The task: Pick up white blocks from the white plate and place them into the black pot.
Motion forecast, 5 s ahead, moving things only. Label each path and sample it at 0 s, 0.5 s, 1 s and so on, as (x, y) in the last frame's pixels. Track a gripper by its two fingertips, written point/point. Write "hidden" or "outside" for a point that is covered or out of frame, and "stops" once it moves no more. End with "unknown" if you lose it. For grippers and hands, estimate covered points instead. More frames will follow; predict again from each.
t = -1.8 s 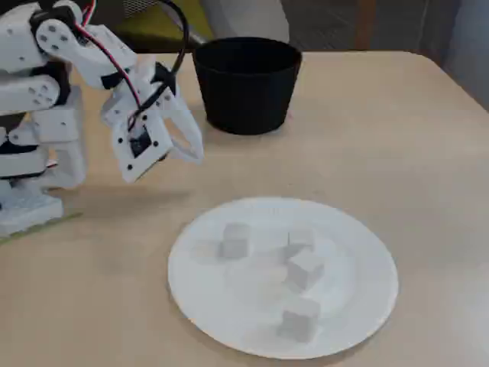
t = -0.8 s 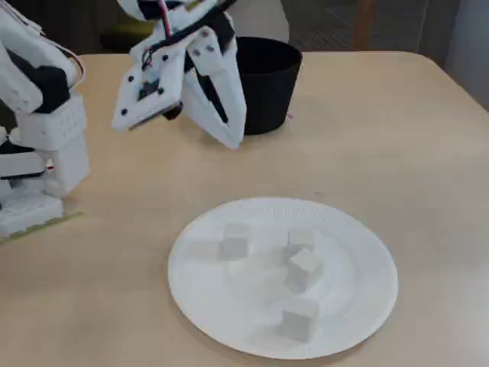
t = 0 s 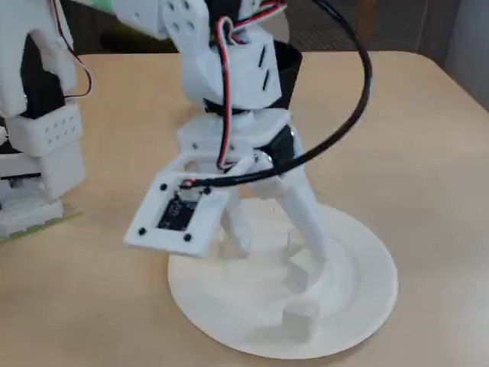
white block: (300, 320) (300, 320) (295, 317) (311, 228) (327, 14) (276, 30) hidden hidden hidden hidden hidden
gripper: (248, 253)/(316, 265) (258, 288)/(326, 308) (274, 314)/(330, 333) (290, 313)/(311, 319) (330, 37)/(346, 24) (254, 37)/(261, 26) (252, 50)/(273, 19) (255, 130)/(255, 130) (256, 205)/(266, 209) (260, 236)/(317, 268) (271, 252)/(318, 278)

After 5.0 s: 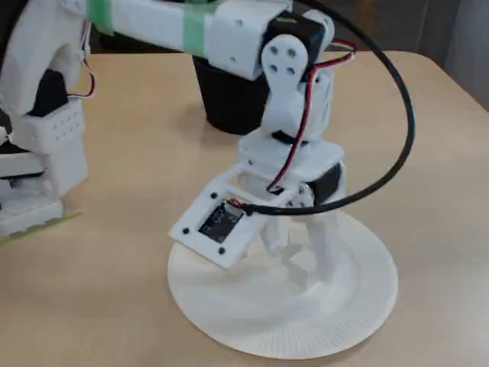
white block: (305, 269) (312, 263) (339, 153) (310, 44) (258, 43) hidden hidden hidden hidden hidden hidden
white block: (236, 240) hidden hidden (236, 240) (236, 240) (236, 240) (236, 240) (236, 240) (236, 240) (237, 240) (245, 235)
gripper: (271, 252)/(318, 278) (287, 270)/(304, 280) (352, 209)/(372, 211) (283, 11)/outside (253, 56)/(262, 46) (260, 64)/(262, 62) (192, 165)/(192, 165) (182, 208)/(203, 209) (195, 233)/(250, 239) (215, 242)/(266, 249) (230, 248)/(248, 251)

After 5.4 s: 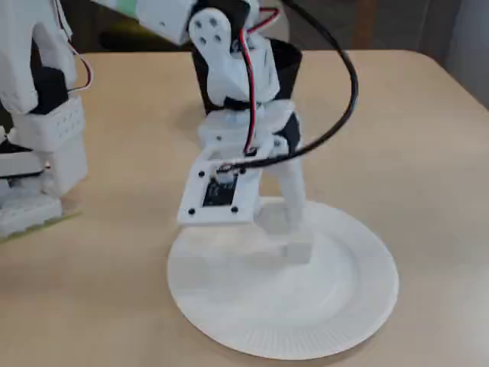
white block: (273, 216) (331, 16) hidden hidden hidden hidden hidden hidden hidden hidden hidden
white block: (300, 245) (300, 245) (300, 245) (300, 245) (300, 245) (300, 245) (300, 245) (300, 245) (304, 236) (310, 223) (312, 1)
gripper: (260, 235)/(278, 235) (332, 36)/(345, 22) (276, 45)/(285, 33) (243, 65)/(252, 53) (270, 70)/(271, 69) (300, 175)/(300, 175) (279, 220)/(307, 212) (275, 231)/(326, 228) (277, 242)/(296, 242) (296, 226)/(315, 226) (305, 8)/outside

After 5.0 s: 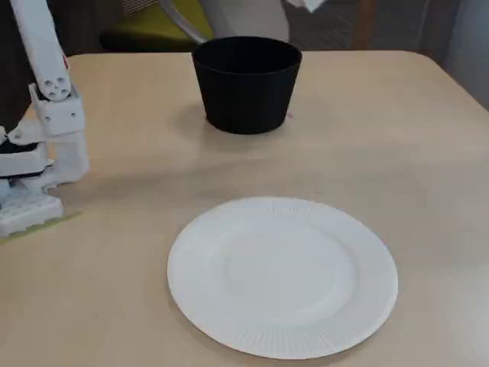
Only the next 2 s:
white block: (312, 1) (233, 50) hidden hidden hidden
gripper: (305, 8)/outside (227, 54)/(237, 45) (233, 52)/(267, 14) outside (207, 123)/(207, 123)

